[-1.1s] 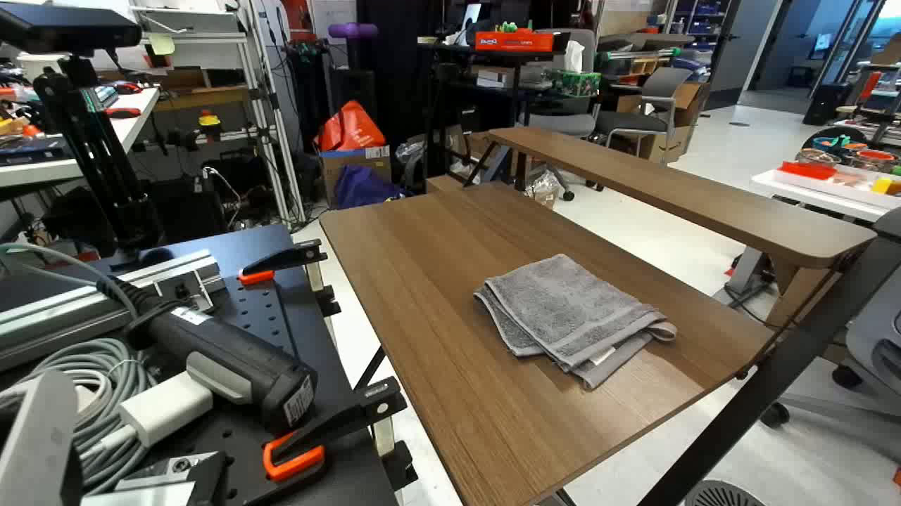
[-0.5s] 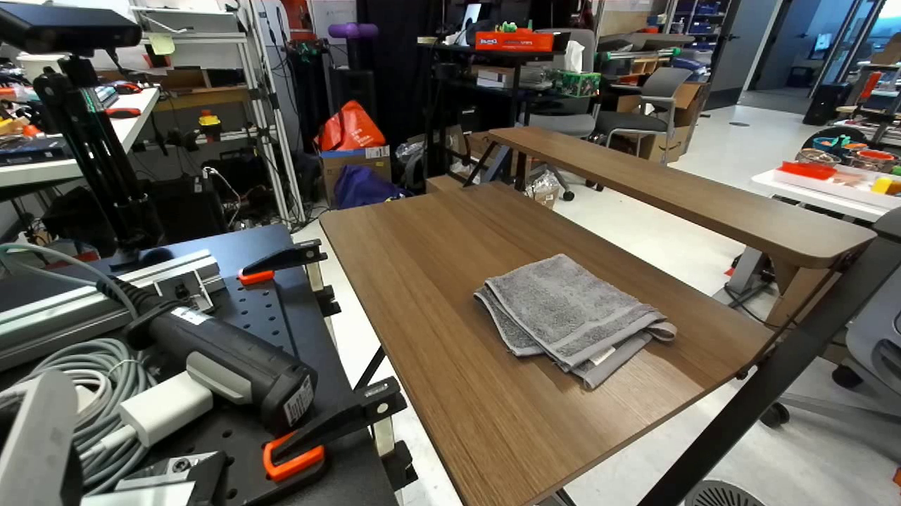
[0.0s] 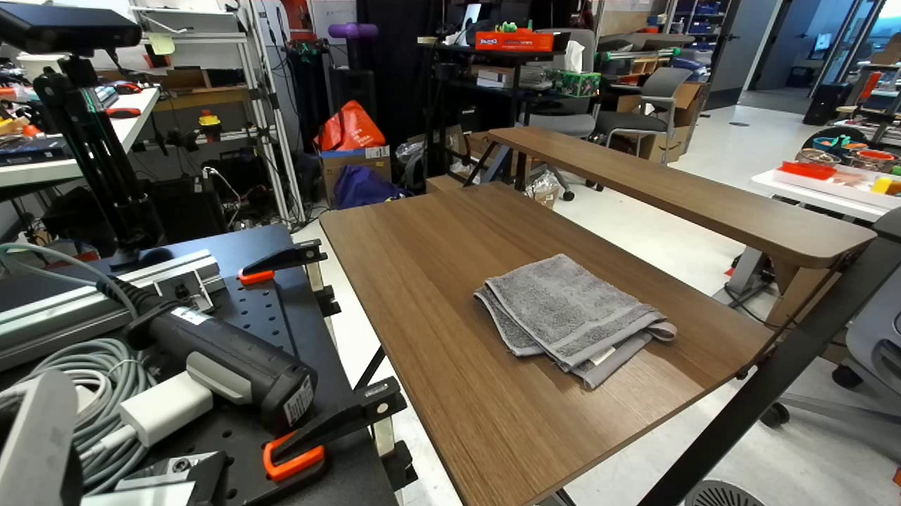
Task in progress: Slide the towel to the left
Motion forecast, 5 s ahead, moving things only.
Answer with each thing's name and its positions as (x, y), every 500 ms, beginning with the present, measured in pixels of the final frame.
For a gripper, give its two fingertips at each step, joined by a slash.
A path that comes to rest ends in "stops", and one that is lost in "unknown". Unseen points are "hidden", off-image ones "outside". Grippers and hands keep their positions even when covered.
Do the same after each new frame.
folded gray towel: (570, 318) (570, 318) (570, 318) (570, 318) (570, 318) (570, 318) (570, 318) (570, 318) (569, 317) (564, 310) (534, 283)
black robot gripper: outside outside outside outside outside outside (539, 181)/(521, 188) (561, 260)/(545, 239) (579, 330)/(565, 284) (574, 340)/(560, 296) (550, 311)/(531, 273)

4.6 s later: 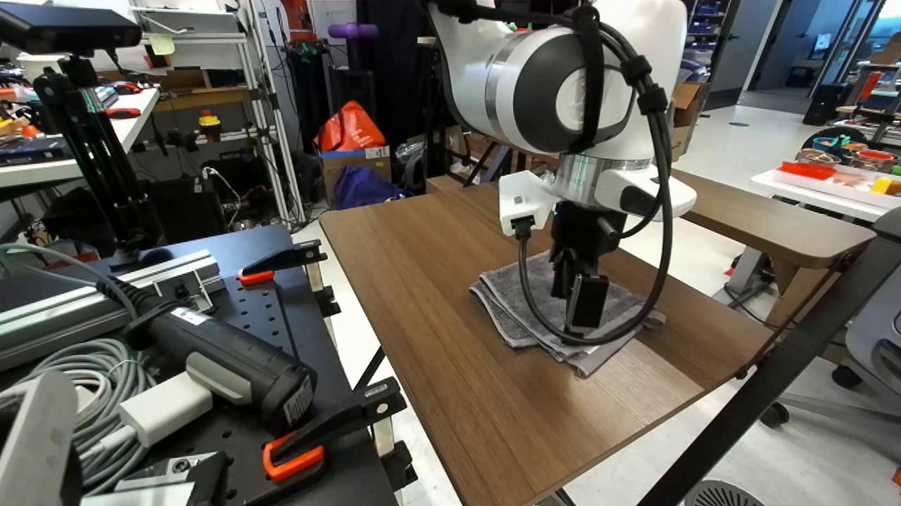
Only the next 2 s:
folded gray towel: (563, 309) (526, 276) (490, 243) (472, 231) (454, 219)
black robot gripper: (573, 342)/(559, 298) (545, 303)/(524, 267) (517, 264)/(489, 236) (496, 242)/(469, 220) (474, 219)/(449, 203)

